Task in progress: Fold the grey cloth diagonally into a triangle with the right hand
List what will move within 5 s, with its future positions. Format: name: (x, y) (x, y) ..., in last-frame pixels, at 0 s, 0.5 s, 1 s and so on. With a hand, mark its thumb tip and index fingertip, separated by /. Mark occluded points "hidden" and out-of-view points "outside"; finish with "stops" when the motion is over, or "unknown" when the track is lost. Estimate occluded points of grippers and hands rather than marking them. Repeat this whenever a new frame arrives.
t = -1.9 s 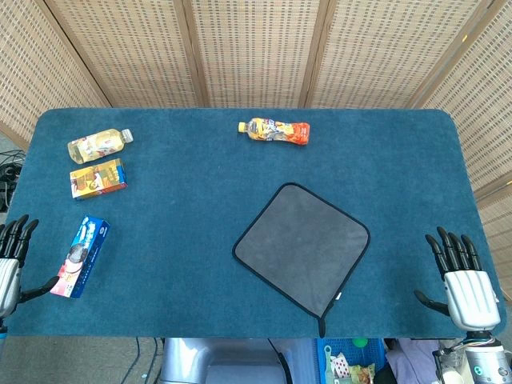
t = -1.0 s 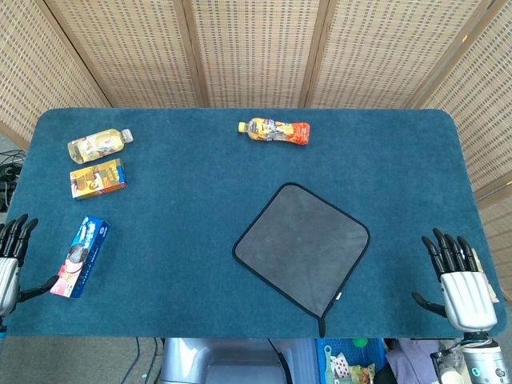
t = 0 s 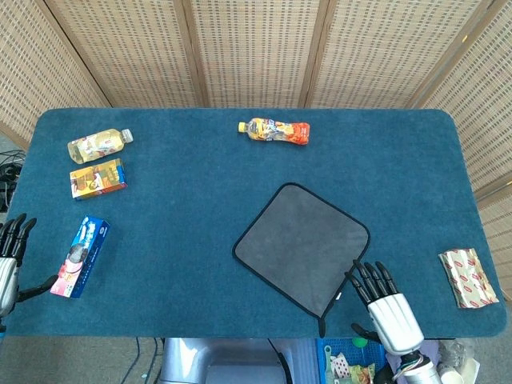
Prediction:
right robot hand: (352, 325)/(346, 273) (327, 334)/(318, 290) (321, 332)/(312, 287) (314, 330)/(306, 286) (310, 327)/(303, 283) (310, 322)/(304, 279) (314, 318)/(310, 274) (319, 303)/(314, 273) (325, 301)/(315, 270) (323, 302)/(313, 276) (323, 302)/(317, 287)

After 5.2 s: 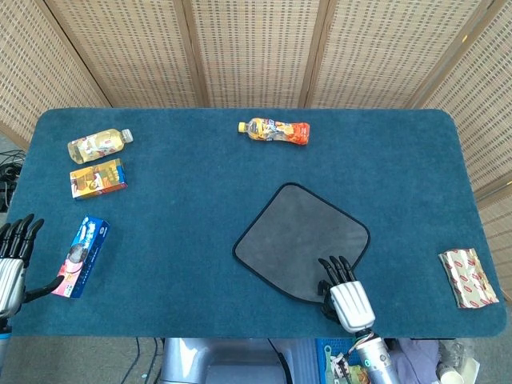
grey cloth with green underside: (302, 246) (302, 245) (301, 241) (300, 237) (300, 234) (299, 231) (298, 228) (298, 224) (298, 223) stops
right robot hand: (323, 302)/(319, 293) (322, 296)/(319, 288) (317, 280)/(315, 273) (310, 260)/(309, 253) (304, 241)/(302, 235) (295, 226)/(293, 220) (289, 212)/(287, 206) (292, 199)/(292, 192) (295, 196)/(294, 189) (300, 194)/(299, 187) (301, 192)/(301, 184)

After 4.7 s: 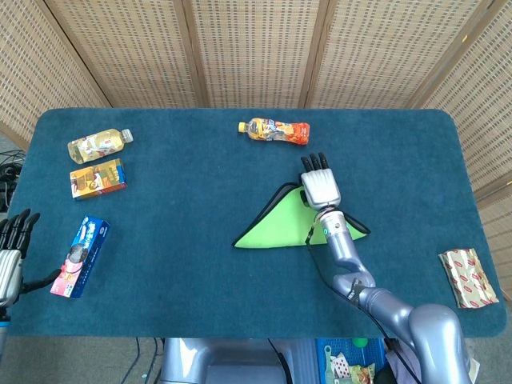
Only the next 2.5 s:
right robot hand: (302, 192)/(302, 185) (301, 192)/(300, 184) (299, 192)/(298, 182) (298, 197)/(294, 170) (304, 199)/(298, 157) (346, 224)/(344, 176)

